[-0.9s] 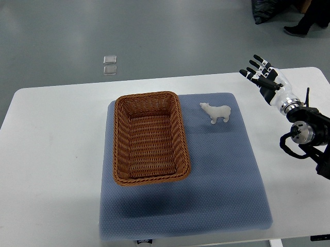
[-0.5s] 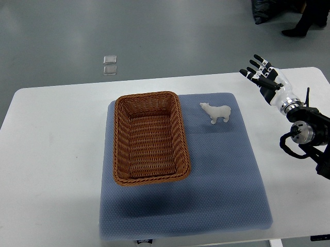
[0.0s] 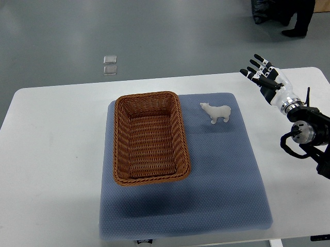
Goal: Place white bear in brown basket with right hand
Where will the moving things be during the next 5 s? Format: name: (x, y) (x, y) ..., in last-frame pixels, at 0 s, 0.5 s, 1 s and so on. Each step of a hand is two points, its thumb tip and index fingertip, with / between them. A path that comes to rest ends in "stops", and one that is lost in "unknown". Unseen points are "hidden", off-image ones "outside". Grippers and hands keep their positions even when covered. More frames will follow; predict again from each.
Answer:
white toy bear: (216, 112) (216, 112) (216, 112) (216, 112) (216, 112) (216, 112) (216, 112) (216, 112) (216, 110) (210, 93) (182, 92)
white and black robot hand: (253, 79)/(241, 71) (254, 78)/(242, 70) (254, 78)/(242, 70) (239, 90)/(230, 72) (224, 103)/(217, 74) (217, 114)/(209, 80) (222, 122)/(209, 92) (225, 121)/(214, 102) (224, 117)/(216, 104) (219, 100)/(211, 86) (194, 96)/(182, 79)

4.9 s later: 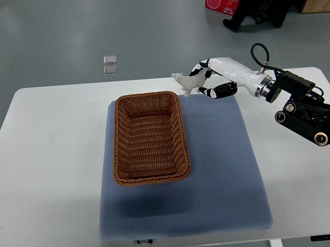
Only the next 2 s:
white toy bear: (190, 82) (163, 114) (136, 146) (132, 149) (132, 149)
white and black robot hand: (200, 90)/(190, 75) (181, 111)/(164, 88) (163, 132)/(137, 100) (180, 100)/(170, 60) (224, 67)/(239, 40)

